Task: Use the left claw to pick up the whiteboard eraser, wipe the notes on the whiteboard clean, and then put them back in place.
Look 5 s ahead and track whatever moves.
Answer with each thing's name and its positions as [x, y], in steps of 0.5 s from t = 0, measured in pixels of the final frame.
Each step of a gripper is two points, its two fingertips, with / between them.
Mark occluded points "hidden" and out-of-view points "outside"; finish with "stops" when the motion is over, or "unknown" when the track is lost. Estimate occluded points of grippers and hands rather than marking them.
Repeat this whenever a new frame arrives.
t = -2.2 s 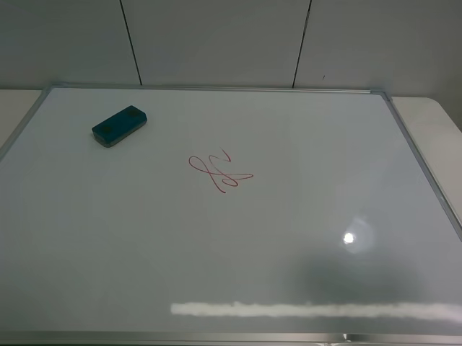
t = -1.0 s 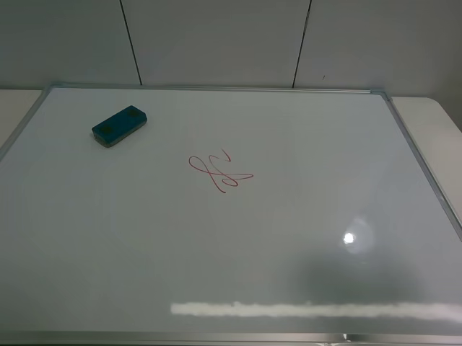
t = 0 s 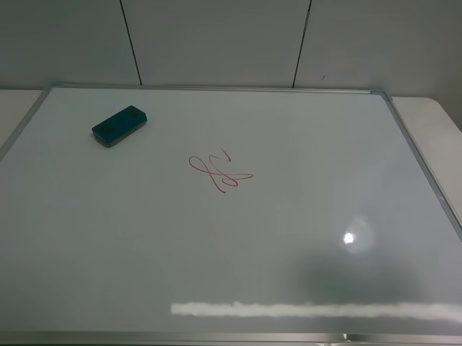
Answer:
black robot gripper: outside outside outside outside outside outside [23, 103]/[21, 100] [47, 103]/[45, 100] [70, 104]/[67, 102] [88, 115]/[86, 112] [108, 124]/[105, 121]

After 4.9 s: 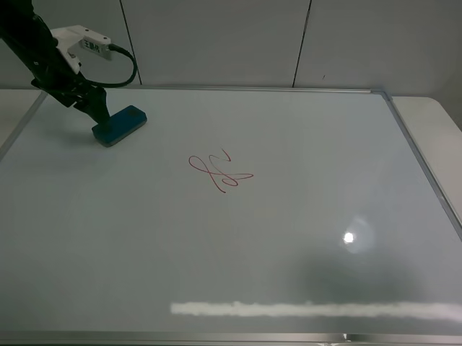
teal whiteboard eraser: [120, 126] [120, 126] [120, 126] [120, 126] [120, 127] [120, 129] [126, 123] [144, 115] [152, 142] [181, 148] [183, 161]
black robot gripper: [106, 123]/[103, 120] [120, 130]/[115, 126] [132, 134]/[110, 119] [136, 137]/[107, 117] [136, 142]/[108, 122] [130, 140]/[111, 125] [136, 132]/[118, 119] [157, 124]/[135, 113] [165, 151]/[142, 140] [195, 155]/[172, 145] [196, 167]/[174, 156]

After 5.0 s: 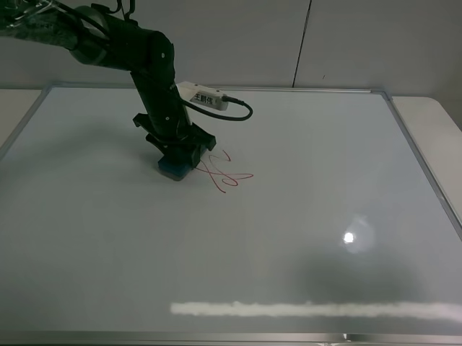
teal whiteboard eraser: [183, 160] [195, 169] [229, 198] [238, 204] [230, 191] [214, 152] [184, 140] [209, 167] [233, 193] [200, 174] [146, 163]
black robot gripper: [196, 167]/[173, 156] [209, 175]/[187, 164] [244, 207]/[219, 192] [253, 214]/[228, 198] [243, 198]/[220, 184] [227, 158]/[205, 146] [196, 146]/[175, 135] [221, 175]/[200, 161] [246, 205]/[224, 187] [213, 185]/[192, 170] [161, 172]/[138, 160]

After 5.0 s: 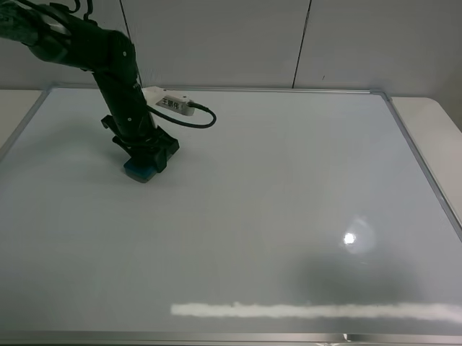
teal whiteboard eraser: [147, 163] [134, 171] [90, 180] [57, 180] [45, 183] [47, 189] stops
black robot gripper: [162, 171]/[139, 159] [150, 179]/[124, 168] [110, 186]/[79, 179] [78, 185]/[45, 179] [65, 188]/[33, 182] [67, 195]/[35, 188] [72, 179]/[22, 175] outside outside outside outside

